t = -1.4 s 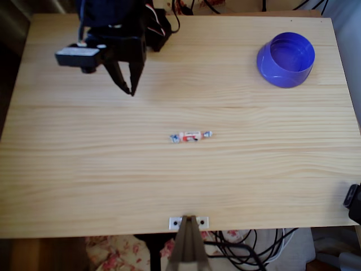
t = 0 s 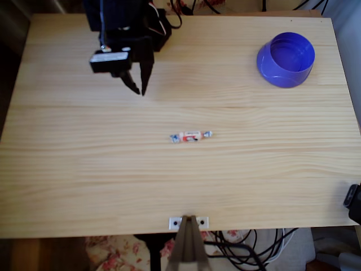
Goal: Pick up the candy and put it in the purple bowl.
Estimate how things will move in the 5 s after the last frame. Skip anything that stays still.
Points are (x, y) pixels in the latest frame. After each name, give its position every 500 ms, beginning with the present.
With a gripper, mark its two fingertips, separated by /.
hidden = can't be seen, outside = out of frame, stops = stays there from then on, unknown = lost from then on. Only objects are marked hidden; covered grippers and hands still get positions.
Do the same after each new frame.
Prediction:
gripper: (143, 95)/(143, 95) (138, 96)/(137, 96) (128, 90)/(128, 90) (125, 115)/(125, 115) (137, 124)/(136, 124) (169, 114)/(169, 121) (185, 127)/(186, 142) (187, 134)/(185, 146) (187, 133)/(185, 146) (194, 124)/(194, 137) (191, 128)/(191, 141)

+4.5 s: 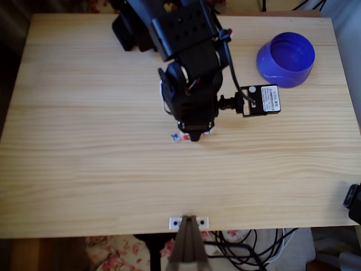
wrapped candy: (192, 135) (192, 134) (192, 132) (204, 126) (266, 75) (328, 7) (309, 39) (294, 60) (290, 61) stops
gripper: (194, 124)/(194, 137) (191, 128)/(191, 141) (191, 131)/(191, 136) (193, 132)/(192, 137) (266, 79)/(265, 85) outside (328, 32)/(327, 38) (302, 44)/(301, 54) (296, 58)/(296, 58) (172, 118)/(172, 118) (140, 99)/(140, 99)

